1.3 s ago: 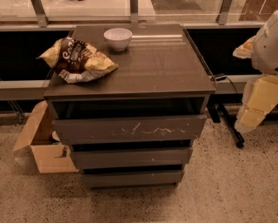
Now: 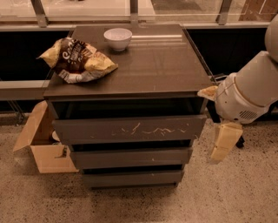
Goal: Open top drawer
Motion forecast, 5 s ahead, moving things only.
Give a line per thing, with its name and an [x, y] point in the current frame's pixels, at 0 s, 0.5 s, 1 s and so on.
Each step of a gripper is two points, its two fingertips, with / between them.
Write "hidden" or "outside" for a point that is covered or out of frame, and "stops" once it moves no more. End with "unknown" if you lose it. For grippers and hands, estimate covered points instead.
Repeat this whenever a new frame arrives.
scratched gray drawer: [129, 124] [129, 124] [129, 124] [129, 124] [129, 124] [129, 124] [129, 124] [129, 125] [129, 133] [129, 137] [129, 139]
robot gripper: [198, 94]/[213, 163] [193, 100]/[207, 166] [182, 118]/[196, 179] [178, 122]/[191, 177] [175, 119]/[189, 171] [171, 114]/[188, 161] [167, 111]/[185, 155] [164, 115]/[176, 150] [163, 128]/[168, 141] [165, 136]/[168, 145] [165, 139]/[168, 147]

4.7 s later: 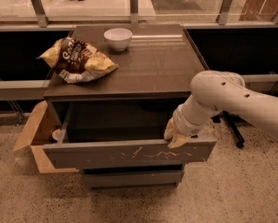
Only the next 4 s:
scratched gray drawer: [129, 139] [129, 140] [129, 140] [129, 140] [129, 140] [129, 141] [129, 145] [129, 150] [129, 155]
robot gripper: [165, 138]/[169, 147] [165, 139]/[168, 148] [164, 139]/[168, 148] [161, 138]/[170, 156] [152, 134]/[177, 179] [151, 140]/[169, 181] [151, 143]/[171, 184] [151, 144]/[177, 188] [151, 146]/[183, 192]

